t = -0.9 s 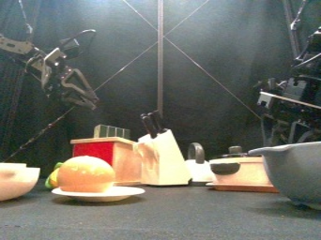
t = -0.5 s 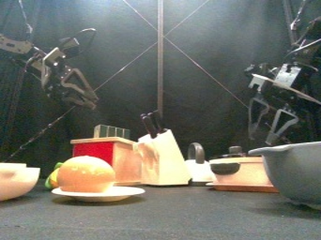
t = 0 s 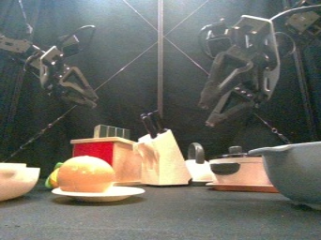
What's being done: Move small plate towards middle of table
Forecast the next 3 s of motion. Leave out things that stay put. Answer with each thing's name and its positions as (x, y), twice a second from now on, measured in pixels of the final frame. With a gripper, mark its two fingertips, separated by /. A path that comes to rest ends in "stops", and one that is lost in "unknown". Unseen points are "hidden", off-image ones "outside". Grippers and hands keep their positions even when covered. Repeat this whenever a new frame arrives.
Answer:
small white plate: (98, 193) (98, 193) (98, 193) (98, 193) (111, 193) (133, 190) (150, 187)
round orange bun: (86, 175) (86, 175) (86, 175) (86, 175) (100, 175) (122, 176) (139, 176)
right gripper: (202, 107)/(209, 125) (134, 159)/(149, 168) (124, 182)/(137, 186) (123, 190)/(132, 191) (135, 190)/(142, 192) (151, 186)/(157, 188) (165, 181)/(170, 184)

